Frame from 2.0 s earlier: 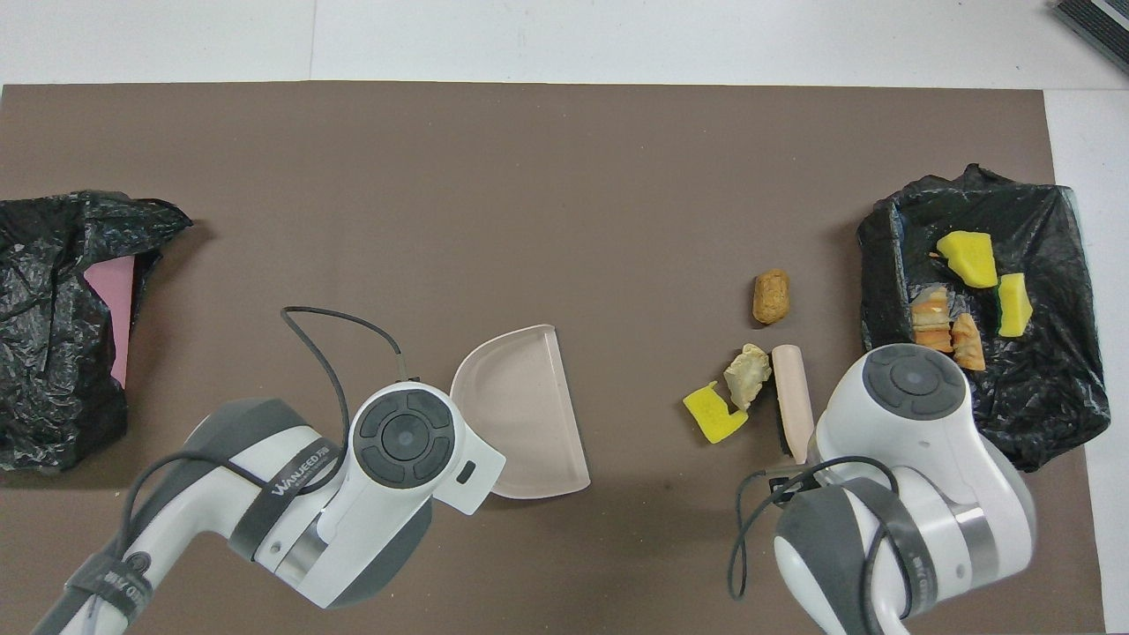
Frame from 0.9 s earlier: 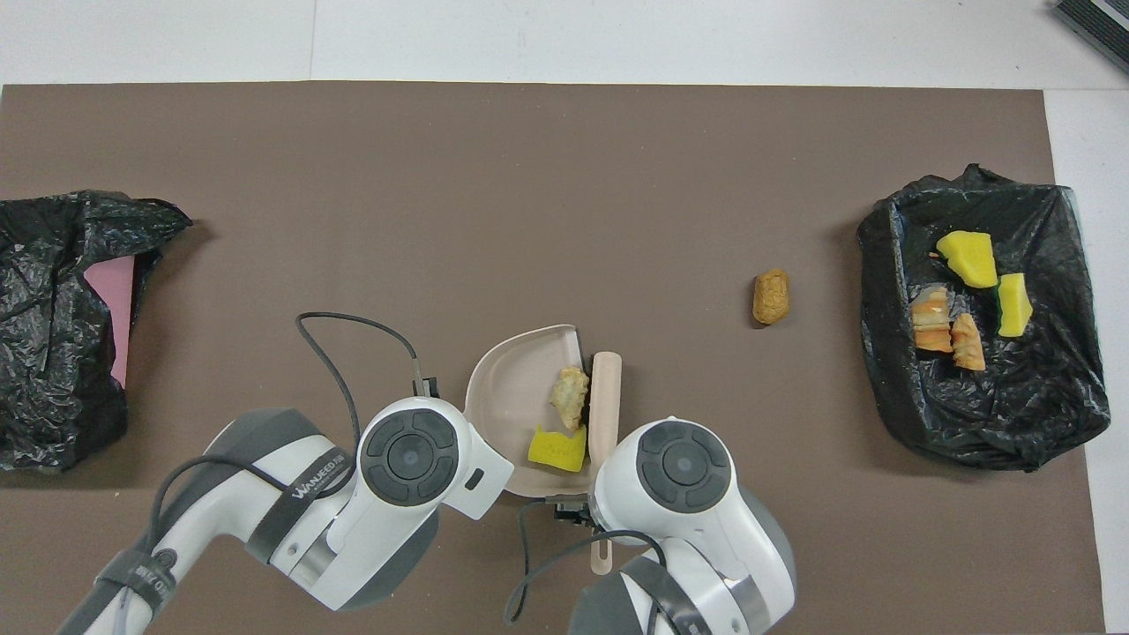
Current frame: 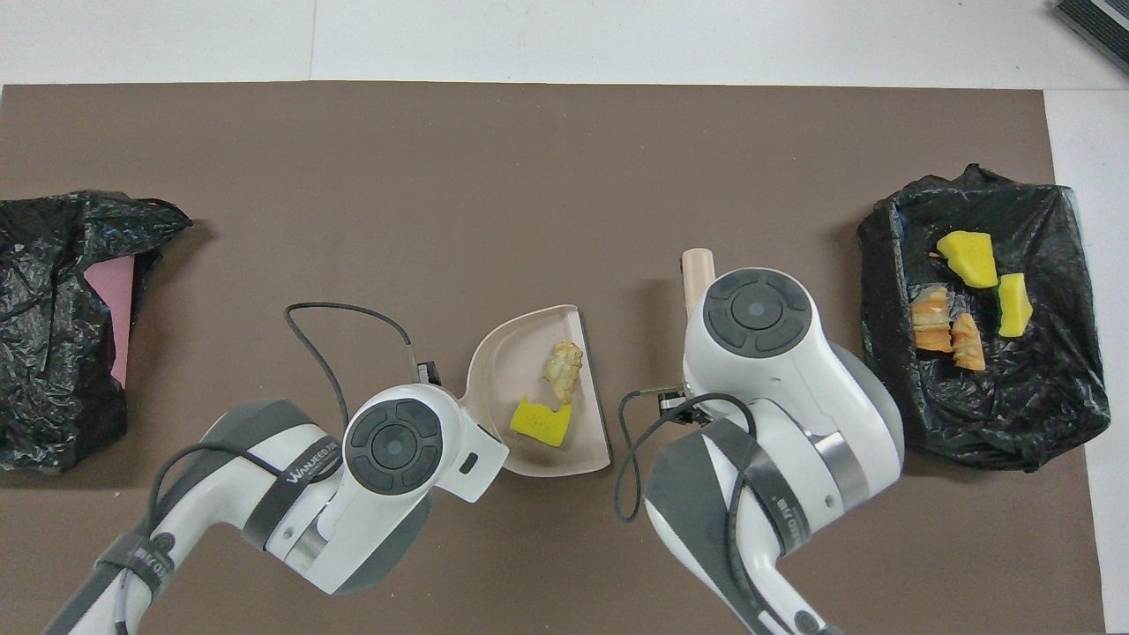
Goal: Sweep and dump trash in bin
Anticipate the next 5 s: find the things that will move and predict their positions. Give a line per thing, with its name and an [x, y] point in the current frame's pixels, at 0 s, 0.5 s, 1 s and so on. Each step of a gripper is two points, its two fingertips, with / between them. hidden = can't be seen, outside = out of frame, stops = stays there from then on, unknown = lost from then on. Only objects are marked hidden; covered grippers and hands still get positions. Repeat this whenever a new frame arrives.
beige dustpan: [515, 399] [506, 399] [513, 404] [513, 404] [516, 402] [520, 390] [506, 367] [471, 335] [435, 314] [280, 276] [128, 264]
beige hand brush: [709, 360] [817, 297] [848, 303] [734, 347] [653, 392] [596, 427] [604, 415] [643, 398] [654, 401] [571, 512] [541, 563]
yellow sponge piece: [540, 420] [533, 418] [540, 423] [541, 423] [543, 422] [528, 421] [509, 393] [474, 361] [438, 341] [282, 310] [131, 301]
pale crumpled food scrap: [563, 369] [552, 367] [554, 370] [554, 369] [558, 369] [516, 366] [500, 347] [462, 315] [425, 294] [275, 255] [128, 242]
brown nugget: hidden [771, 296] [771, 296] [687, 326] [613, 367] [554, 388] [540, 362] [512, 339] [478, 321] [326, 291] [178, 282]
robot's left gripper: [439, 423]/[436, 401] [433, 429]/[428, 406] [440, 443]/[433, 420] [442, 441]/[435, 419] [445, 439]/[438, 417] [451, 420]/[444, 398] [439, 405]/[432, 383] [405, 372]/[398, 350] [310, 329]/[304, 306] [163, 295]/[159, 269] outside
robot's right gripper: [723, 417]/[702, 418] [853, 343]/[833, 350] [878, 341]/[859, 349] [759, 389]/[742, 396] [655, 457]/[637, 463] [607, 499]/[588, 504] [644, 469]/[623, 472] [687, 466]/[665, 469] [661, 494]/[640, 499] [576, 594]/[555, 597] outside

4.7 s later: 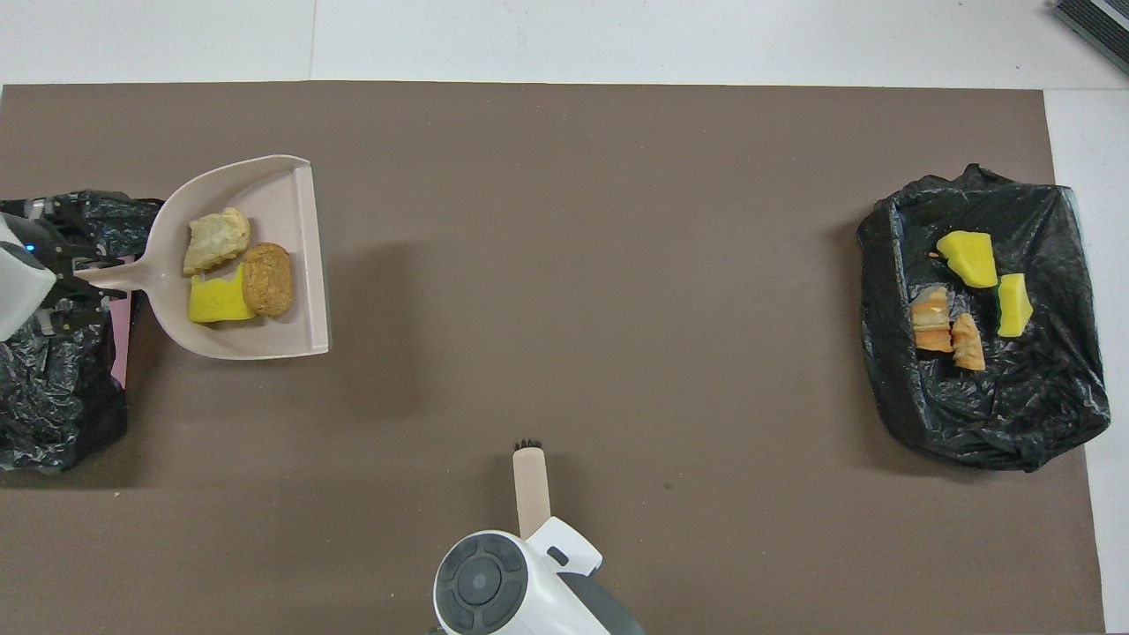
beige dustpan: [219, 261] [69, 266] hidden hidden hidden hidden hidden [11, 328] [57, 318] [212, 327] [347, 332]
yellow sponge piece: [220, 298] [72, 303] hidden hidden hidden hidden [0, 386] [0, 386] [0, 386] hidden hidden
pale crumpled food scrap: [215, 240] [70, 243] hidden hidden hidden [7, 316] [0, 316] [0, 316] hidden hidden [0, 316]
brown nugget: [266, 279] [120, 284] hidden hidden hidden [55, 353] [55, 353] [55, 353] hidden hidden hidden
robot's left gripper: [104, 291]/[101, 264] outside outside outside outside outside outside outside outside [187, 407]/[160, 393] [328, 423]/[300, 414]
robot's right gripper: [556, 632]/[536, 633] outside outside outside [585, 554]/[527, 548] [696, 424]/[619, 411] [879, 326]/[791, 308] [995, 303]/[890, 290] [1022, 295]/[919, 284] [1040, 301]/[938, 289] [1039, 315]/[937, 304]

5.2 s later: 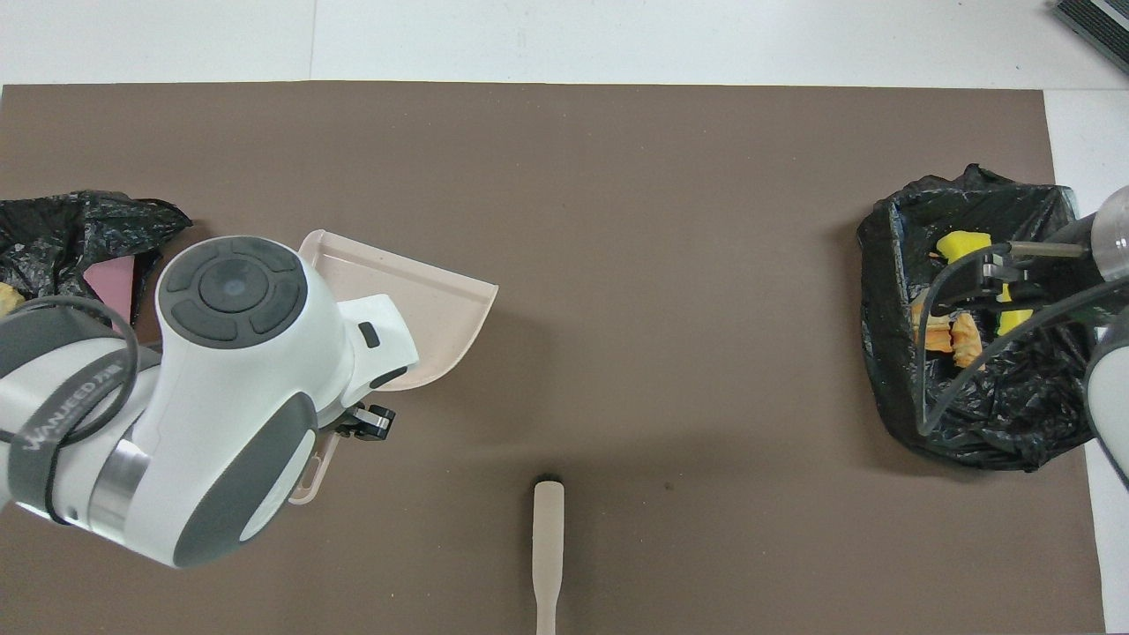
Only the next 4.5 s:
beige dustpan: [379, 332] [444, 325] [534, 321] [541, 335] stops
robot's left gripper: [368, 421]/[341, 412] [481, 401]/[456, 396] [534, 388]/[511, 386] [547, 393]/[514, 392] [516, 334]/[446, 340] [414, 254]/[339, 262] [285, 226]/[205, 227] [168, 231]/[79, 233] [127, 279]/[31, 276] [98, 301]/outside

